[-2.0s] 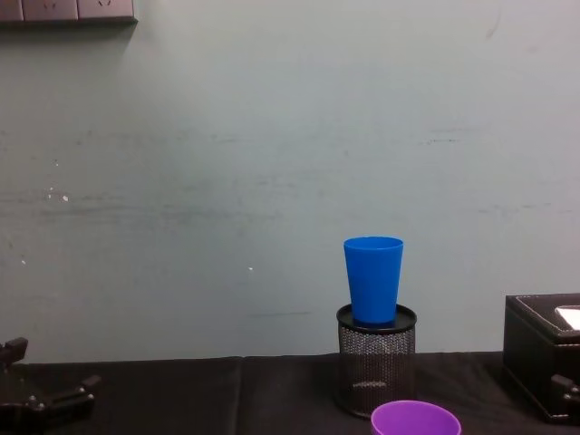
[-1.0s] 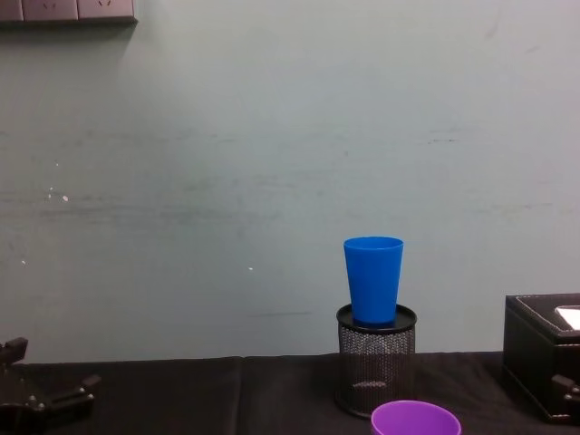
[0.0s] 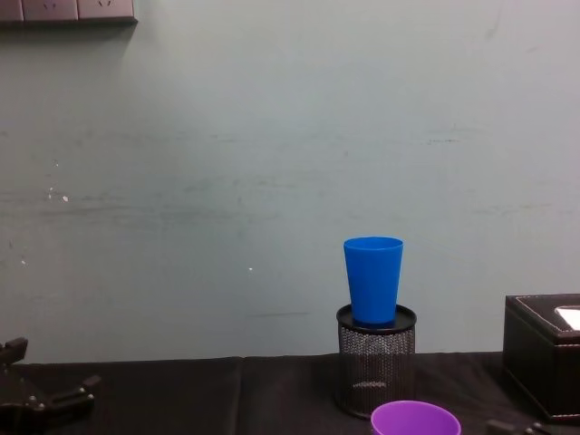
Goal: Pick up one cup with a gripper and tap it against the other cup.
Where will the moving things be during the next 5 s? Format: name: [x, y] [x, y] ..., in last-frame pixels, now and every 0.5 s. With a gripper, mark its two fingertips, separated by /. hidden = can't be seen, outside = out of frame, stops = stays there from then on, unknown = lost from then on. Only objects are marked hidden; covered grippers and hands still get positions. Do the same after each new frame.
purple plastic cup: [416, 430] [416, 429] [414, 428] [409, 427] [414, 418] [422, 378] [422, 339] [421, 300] stops
right gripper: [489, 429]/[424, 433] [460, 418]/[396, 433] [432, 407]/[371, 433] [417, 403]/[362, 433] [417, 391]/[367, 420] [424, 333]/[374, 354] [423, 295]/[374, 310] [421, 257]/[374, 266] stops

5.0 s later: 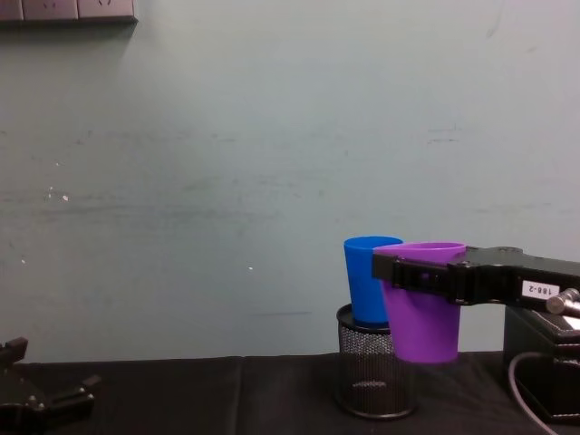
purple plastic cup: [421, 301] [421, 301] [421, 301] [421, 301] [421, 301] [421, 301] [416, 299] [409, 297] [402, 295] [394, 289] [389, 280]
right gripper: [421, 258]/[374, 266] [421, 258]/[374, 266] [421, 258]/[374, 266] [421, 258]/[374, 266] [421, 258]/[374, 266] [421, 258]/[374, 266] [417, 258]/[371, 266] [411, 257]/[367, 266] [405, 257]/[362, 266] [398, 253]/[356, 261] [392, 246]/[352, 253]

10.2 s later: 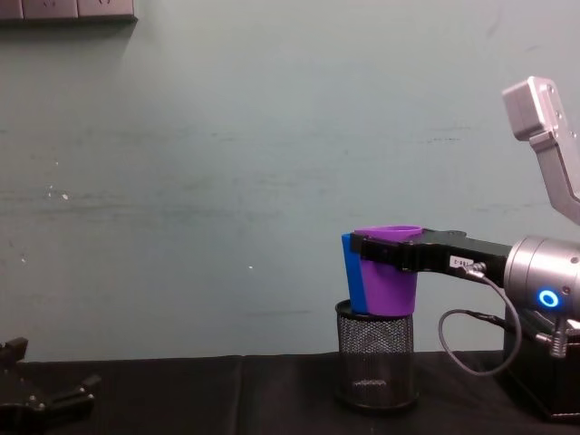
purple plastic cup: [389, 270] [389, 270] [400, 306] [411, 343] [421, 394] [426, 422] [425, 427] stops
right gripper: [391, 237]/[352, 242] [391, 237]/[352, 242] [403, 264]/[359, 277] [415, 292]/[367, 313] [425, 348]/[374, 378] [431, 387]/[379, 420] [434, 393]/[377, 427] [439, 363]/[375, 396] [480, 337]/[411, 364] [546, 331]/[470, 351] [572, 339]/[494, 356]

